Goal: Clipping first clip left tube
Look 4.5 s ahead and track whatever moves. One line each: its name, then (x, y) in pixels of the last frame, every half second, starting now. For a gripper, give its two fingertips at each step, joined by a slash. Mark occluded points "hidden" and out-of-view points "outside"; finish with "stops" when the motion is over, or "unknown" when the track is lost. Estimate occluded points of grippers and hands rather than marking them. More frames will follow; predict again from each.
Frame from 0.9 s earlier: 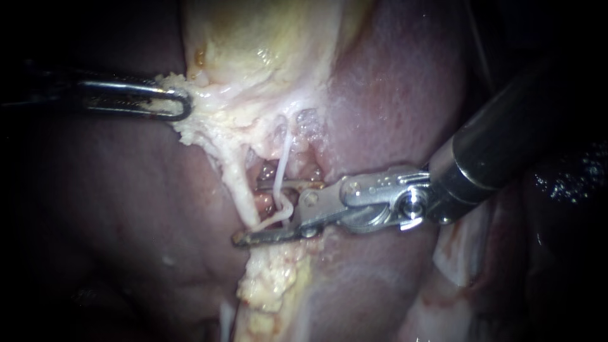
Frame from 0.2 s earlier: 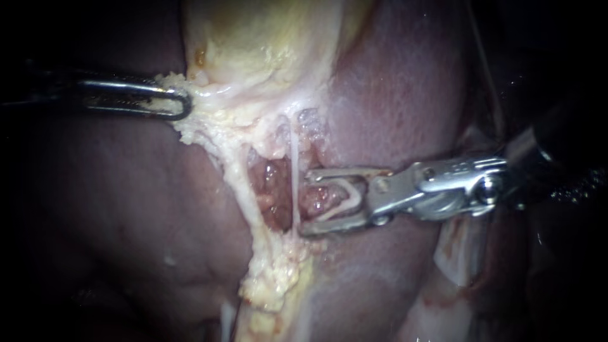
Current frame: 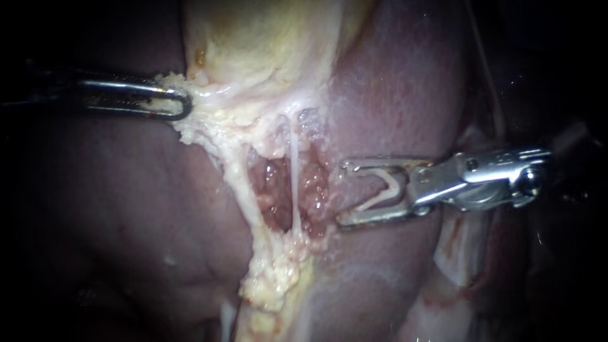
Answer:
white surgical clip: (378, 188) (354, 206) (333, 216) (316, 214) (306, 218) (287, 231) (247, 233) (250, 258) stops
thick white tube: (245, 198) (245, 198) (245, 198) (245, 198) (245, 198) (245, 198) (234, 199) (235, 211) (236, 214) (238, 216)
right gripper: (343, 165)/(337, 220) (316, 183)/(312, 242) (296, 193)/(292, 253) (285, 194)/(280, 248) (278, 201)/(272, 254) (260, 217)/(250, 265) (224, 212)/(210, 262) (211, 239)/(211, 291) (211, 248)/(211, 283) (212, 256)/(212, 276)

